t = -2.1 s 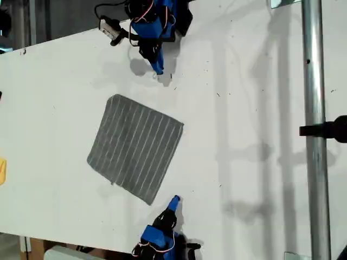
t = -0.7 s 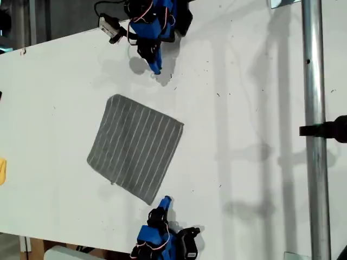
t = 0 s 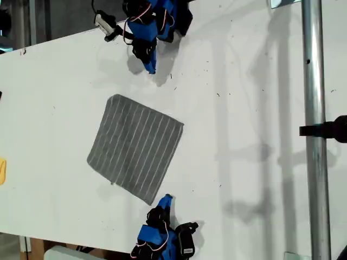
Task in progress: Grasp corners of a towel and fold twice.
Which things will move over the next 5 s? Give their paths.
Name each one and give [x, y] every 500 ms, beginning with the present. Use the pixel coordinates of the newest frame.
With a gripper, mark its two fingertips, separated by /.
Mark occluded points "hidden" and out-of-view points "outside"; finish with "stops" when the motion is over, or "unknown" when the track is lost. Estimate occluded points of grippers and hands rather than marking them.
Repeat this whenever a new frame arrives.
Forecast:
gray striped towel: [135, 147] [135, 147] [135, 147] [135, 147] [135, 147] [134, 147] [133, 147] [133, 146] [134, 147] [152, 149] [148, 147]
robot's left gripper: [167, 194]/[167, 194] [162, 194]/[163, 194] [163, 177]/[163, 177] [152, 187]/[153, 193] [144, 195]/[144, 202] [144, 196]/[145, 203] [143, 194]/[143, 202] [148, 193]/[148, 204] [152, 190]/[152, 190] [162, 190]/[162, 190] [145, 188]/[145, 188]
robot's right gripper: [153, 69]/[153, 69] [149, 79]/[149, 79] [136, 95]/[136, 95] [156, 116]/[162, 128] [167, 116]/[175, 127] [167, 119]/[169, 121] [167, 118]/[168, 118] [167, 117]/[167, 117] [166, 117]/[167, 117] [187, 120]/[187, 120] [161, 107]/[161, 107]

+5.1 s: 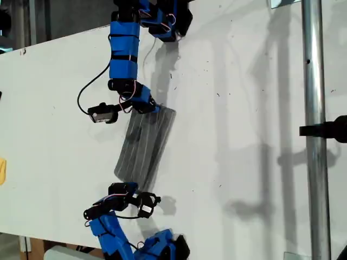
gray striped towel: [145, 146] [142, 146] [139, 146] [136, 145] [136, 145] [136, 145] [136, 145] [135, 148] [134, 147] [141, 118] [144, 106]
robot's left gripper: [136, 184]/[136, 184] [110, 174]/[110, 174] [121, 178]/[121, 178] [131, 180]/[130, 184] [120, 190]/[120, 202] [143, 204]/[144, 205] [171, 196]/[171, 196] stops
robot's right gripper: [153, 104]/[153, 105] [127, 97]/[127, 97] [142, 105]/[142, 105] [150, 105]/[151, 107] [137, 91]/[140, 102] [154, 59]/[152, 74] [158, 66]/[154, 82] [152, 90]/[148, 108] [144, 110]/[143, 112] [147, 78]/[147, 79] [137, 86]/[137, 86]

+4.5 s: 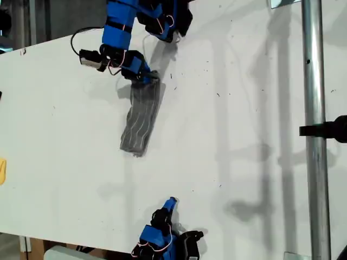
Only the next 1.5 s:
gray striped towel: [142, 114] [144, 106] [142, 108] [140, 111]
robot's right gripper: [148, 74]/[148, 75] [135, 91]/[135, 92] [116, 116]/[112, 123] [149, 79]/[149, 79]

